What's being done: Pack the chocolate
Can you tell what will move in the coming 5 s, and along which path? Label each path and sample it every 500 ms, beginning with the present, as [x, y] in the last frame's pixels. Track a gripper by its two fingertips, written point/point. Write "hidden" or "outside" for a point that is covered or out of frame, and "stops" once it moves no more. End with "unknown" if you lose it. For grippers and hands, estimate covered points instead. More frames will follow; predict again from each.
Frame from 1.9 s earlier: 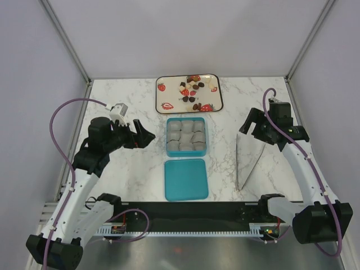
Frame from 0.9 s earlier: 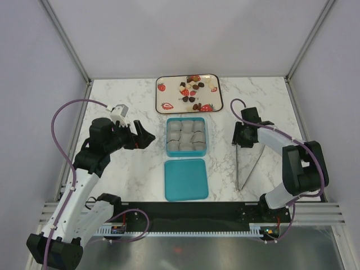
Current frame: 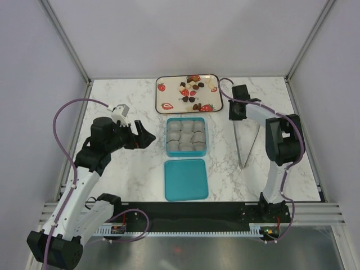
metal tongs: [245, 140] [245, 140] [245, 140] [245, 140] [245, 140] [246, 138] [245, 130] [240, 121] [216, 110] [208, 110] [207, 113]
robot's left gripper: [139, 136]/[155, 136] [139, 136]/[155, 137] [142, 137]/[158, 139] [142, 137]/[158, 139] [142, 137]/[158, 139] [142, 137]/[158, 139] [143, 139]/[158, 141] [142, 140]/[158, 142] [142, 143]/[157, 145] stops
robot's right gripper: [233, 119]/[233, 119] [232, 118]/[250, 119] [238, 139]/[257, 142] [237, 145]/[255, 148] [236, 142]/[253, 145] [238, 140]/[255, 143] [239, 135]/[253, 138] [236, 128]/[248, 130] [213, 111]/[222, 111] [205, 113]/[212, 112] [204, 115]/[211, 115]

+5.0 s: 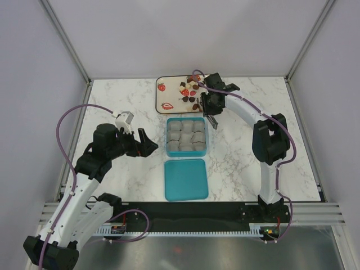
metal tongs: [207, 114] [208, 114] [210, 110] [212, 122] [211, 130] [212, 132] [211, 132] [205, 116] [200, 110] [202, 112] [205, 107]
brown rectangular chocolate: [199, 106] [200, 105] [202, 99] [200, 109] [199, 118] [201, 120] [201, 127] stops
robot's right gripper: [204, 115]/[210, 115] [206, 115]/[211, 115] [208, 111]/[213, 111] [209, 124]/[214, 123] [209, 134]/[214, 133] [209, 133]/[214, 132] [208, 135]/[215, 133] [203, 118]/[210, 117] [198, 113]/[207, 111] [201, 118]/[210, 115] [202, 112]/[211, 110]

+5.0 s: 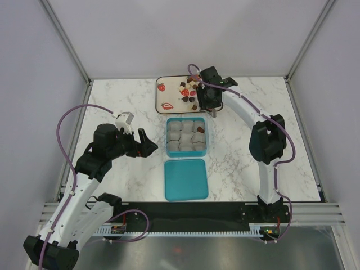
metal tongs: [206, 105] [201, 107] [199, 109] [198, 112] [197, 113] [201, 127] [201, 130] [200, 130] [200, 115] [203, 107] [202, 111]
white chocolate: [190, 107] [190, 107] [190, 107] [189, 106] [187, 106] [188, 118] [189, 121] [190, 128] stops
robot's right gripper: [202, 110]/[211, 108] [198, 110]/[207, 108] [195, 114]/[203, 112] [196, 115]/[201, 114] [197, 110]/[202, 110] [198, 130]/[203, 128] [199, 133]/[203, 131] [197, 134]/[204, 131] [195, 114]/[202, 112] [199, 112]/[208, 110] [198, 116]/[207, 114]

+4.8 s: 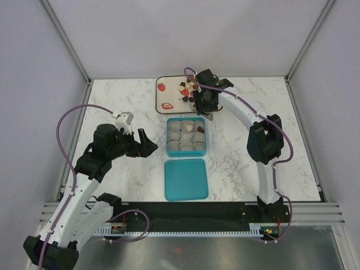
metal tongs: [201, 111] [202, 113] [203, 113] [203, 111] [188, 133] [188, 134] [188, 132] [187, 128] [198, 111] [206, 101] [203, 105]
brown oval chocolate: [195, 107] [195, 107] [196, 106] [192, 99] [176, 123] [176, 123] [176, 127] stops
robot's right gripper: [199, 114]/[208, 112] [200, 116]/[206, 115] [202, 115]/[206, 114] [201, 111]/[206, 110] [187, 136]/[192, 134] [186, 135]/[191, 133] [185, 135]/[192, 132] [183, 133]/[191, 129] [196, 113]/[204, 111] [202, 104]/[209, 102] [200, 109]/[208, 107]

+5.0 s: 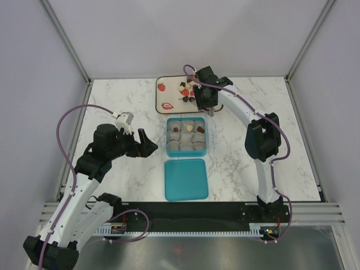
metal tongs: [202, 105] [201, 108] [201, 109] [205, 105] [210, 102] [208, 122] [212, 138] [213, 145] stops
dark chocolate: [192, 100] [192, 100] [193, 98] [197, 93] [201, 88] [197, 106] [198, 122] [199, 130] [199, 135] stops
robot's right gripper: [200, 109]/[208, 107] [198, 112]/[206, 110] [199, 110]/[206, 109] [207, 113]/[213, 112] [208, 104]/[214, 103] [206, 123]/[212, 122] [212, 142]/[217, 140] [210, 147]/[216, 144] stops

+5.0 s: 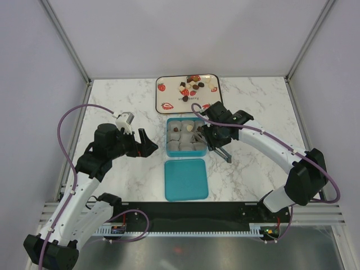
metal tongs: [211, 147] [201, 126] [195, 113] [194, 111] [194, 108] [194, 107] [194, 105] [200, 109] [199, 131] [202, 142] [201, 144]
dark chocolate: [185, 99] [185, 99] [185, 99] [185, 99] [185, 98] [185, 97] [186, 95] [190, 97] [186, 119] [187, 131] [187, 133]
robot's right gripper: [209, 149]/[217, 146] [200, 131]/[208, 127] [192, 118]/[200, 114] [195, 113]/[203, 111] [190, 112]/[198, 110] [190, 110]/[196, 109] [192, 109]/[197, 107] [198, 110]/[203, 108] [197, 133]/[203, 130] [200, 146]/[205, 144] [198, 148]/[204, 145]

